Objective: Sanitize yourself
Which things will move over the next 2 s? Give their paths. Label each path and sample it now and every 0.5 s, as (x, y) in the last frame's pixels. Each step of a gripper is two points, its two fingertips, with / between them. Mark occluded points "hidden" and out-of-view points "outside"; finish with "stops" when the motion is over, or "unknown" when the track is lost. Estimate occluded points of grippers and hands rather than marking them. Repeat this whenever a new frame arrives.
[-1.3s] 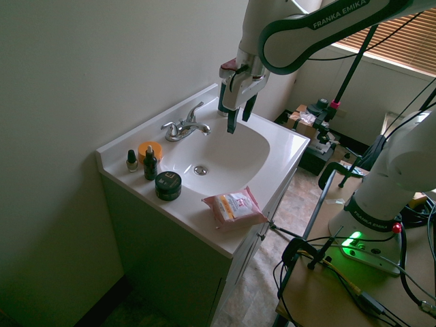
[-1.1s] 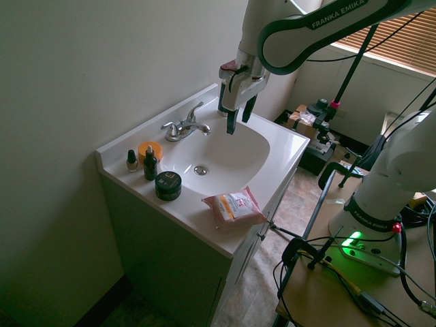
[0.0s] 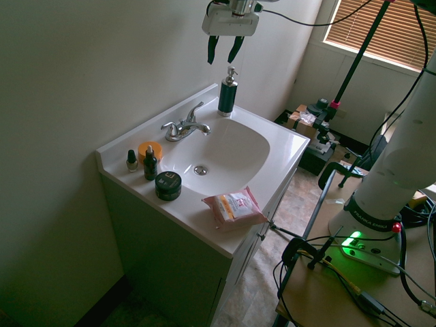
robot gripper: (210, 64)/(230, 63) (220, 65)/(233, 64) (226, 64)/(232, 64) (229, 66)/(231, 66) (230, 70)/(232, 70)

